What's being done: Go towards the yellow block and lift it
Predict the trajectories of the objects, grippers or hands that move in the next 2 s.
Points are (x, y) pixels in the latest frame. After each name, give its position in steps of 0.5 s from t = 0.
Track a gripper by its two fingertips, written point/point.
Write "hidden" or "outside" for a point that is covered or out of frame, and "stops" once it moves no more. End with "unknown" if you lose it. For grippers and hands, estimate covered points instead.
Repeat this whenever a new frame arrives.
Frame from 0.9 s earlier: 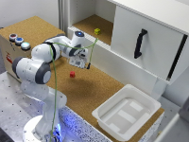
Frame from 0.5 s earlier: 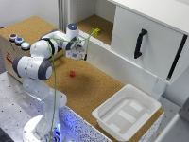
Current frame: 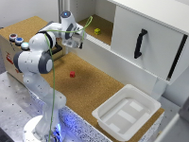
gripper: (81, 39)/(72, 37) (87, 31)/(78, 28) (96, 30)/(87, 27) (100, 31)/(92, 27) (102, 31)/(94, 28)

